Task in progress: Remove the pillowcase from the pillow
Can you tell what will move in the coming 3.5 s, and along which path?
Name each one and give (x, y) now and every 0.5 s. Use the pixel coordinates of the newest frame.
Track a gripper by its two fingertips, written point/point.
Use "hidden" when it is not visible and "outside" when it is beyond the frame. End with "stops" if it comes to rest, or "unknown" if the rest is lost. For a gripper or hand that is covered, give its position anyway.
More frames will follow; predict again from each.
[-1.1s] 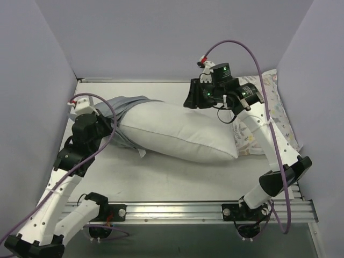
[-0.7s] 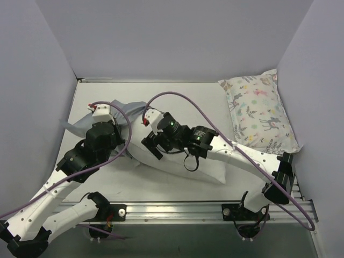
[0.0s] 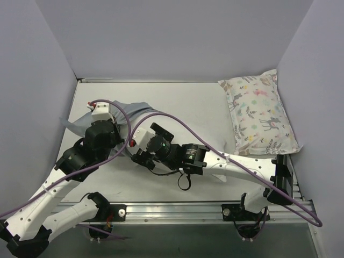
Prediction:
white pillow: (168, 143) (172, 135) (176, 124) (181, 128) (192, 130) (189, 127) (162, 134) (157, 131)
gray pillowcase: (110, 126) (109, 124) (120, 124) (114, 127) (109, 138) (106, 136) (106, 139) (108, 140)
robot's left gripper: (119, 127)/(119, 127) (116, 116)/(116, 116) (97, 110)/(97, 110) (93, 113)/(93, 113) (72, 122)/(72, 122) (80, 110)/(87, 106) (85, 116)/(99, 109) (106, 122)/(121, 119)
robot's right gripper: (144, 155)/(157, 134) (155, 130)/(156, 128) (163, 111)/(165, 110) (171, 112)/(173, 111) (208, 101)/(210, 100) (178, 101)/(180, 100) (142, 130)/(144, 129) (139, 122)/(157, 115)

